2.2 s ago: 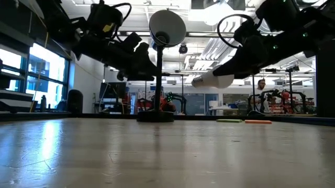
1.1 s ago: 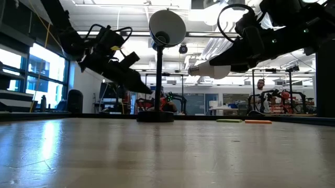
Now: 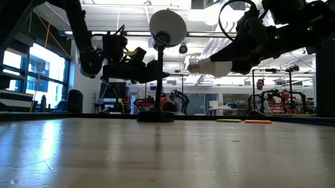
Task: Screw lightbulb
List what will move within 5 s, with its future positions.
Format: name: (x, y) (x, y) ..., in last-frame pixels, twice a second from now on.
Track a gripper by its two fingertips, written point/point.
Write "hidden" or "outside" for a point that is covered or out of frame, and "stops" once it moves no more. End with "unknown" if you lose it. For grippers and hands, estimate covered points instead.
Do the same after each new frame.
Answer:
black gooseneck desk lamp: (161, 65) (149, 61) (139, 58) (136, 58) (136, 58) (142, 58) (147, 58) stops
robot's left gripper: (161, 76)/(167, 75) (161, 78)/(162, 78) (139, 67)/(142, 66) (139, 63)/(144, 63) (131, 84)/(137, 85) (117, 112)/(125, 108) (129, 90)/(136, 81) (129, 59)/(132, 54) (140, 38)/(139, 28) (142, 20)/(132, 2) (154, 4)/outside
robot's right gripper: (210, 59)/(211, 67) (208, 26)/(206, 39) outside outside outside outside outside outside outside outside outside

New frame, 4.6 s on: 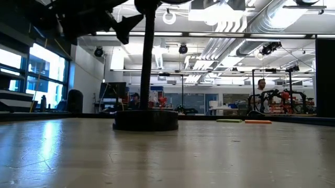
black gooseneck desk lamp: (148, 58) (147, 58) (145, 59) (142, 59) (139, 60) (144, 61) (146, 60) (149, 60) (151, 61) (151, 61) (154, 60)
robot's left gripper: (144, 16)/outside (155, 2)/outside outside outside outside outside (155, 7)/outside (136, 0)/outside (138, 1)/outside (135, 36)/(137, 30) (139, 26)/(143, 19)

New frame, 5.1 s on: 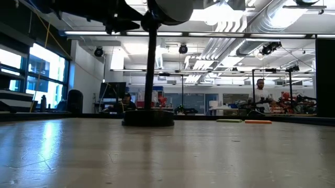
black gooseneck desk lamp: (154, 60) (154, 60) (154, 60) (156, 57) (157, 54) (157, 55) (155, 57) (154, 59) (154, 59) (156, 59) (164, 59)
robot's left gripper: (140, 26)/(144, 19) (139, 38)/(140, 31) (156, 51)/(157, 45) (159, 49)/(162, 45) (162, 34)/(163, 33) (156, 35)/(158, 33) (146, 36)/(154, 30) (121, 37)/(128, 31) (137, 30)/(138, 25) (143, 21)/(140, 11) (149, 15)/(144, 4)

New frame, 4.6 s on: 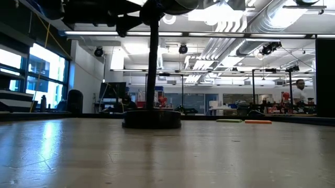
black gooseneck desk lamp: (156, 59) (166, 60) (169, 60) (167, 60) (184, 60) (187, 60) (186, 60) (188, 60) (190, 60) stops
robot's left gripper: (145, 19)/(142, 9) (150, 13)/(145, 1) (152, 4)/outside outside (152, 0)/outside (152, 1)/outside (152, 9)/(148, 2) (155, 5)/outside outside outside outside
robot's right gripper: outside outside outside outside outside outside outside outside outside/(185, 1) outside outside

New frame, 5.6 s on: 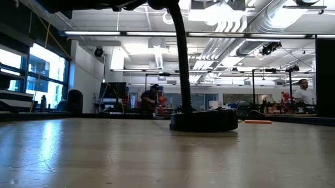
black gooseneck desk lamp: (192, 60) (199, 60) (196, 60) (199, 62) (199, 62) (199, 62) (199, 62) (199, 62) (199, 62) (204, 61) (198, 60)
robot's left gripper: outside outside outside outside outside (167, 15)/(165, 6) (183, 56)/(189, 47) (192, 45)/(203, 37) (192, 41)/(200, 35) (201, 35)/(203, 33) (198, 36)/(199, 34)

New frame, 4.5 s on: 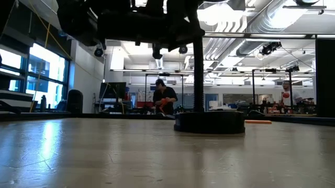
black gooseneck desk lamp: (204, 61) (198, 60) (198, 60) (198, 60) (198, 60) (197, 60) (194, 60) (195, 60) stops
robot's left gripper: (201, 35)/(203, 33) (198, 36)/(199, 34) (185, 49)/(187, 39) (162, 45)/(165, 42) (165, 37)/(169, 35) (169, 16)/(173, 13) (170, 10)/(174, 8) (170, 7)/(174, 5) (170, 8)/(174, 5) (171, 6)/(175, 2) outside

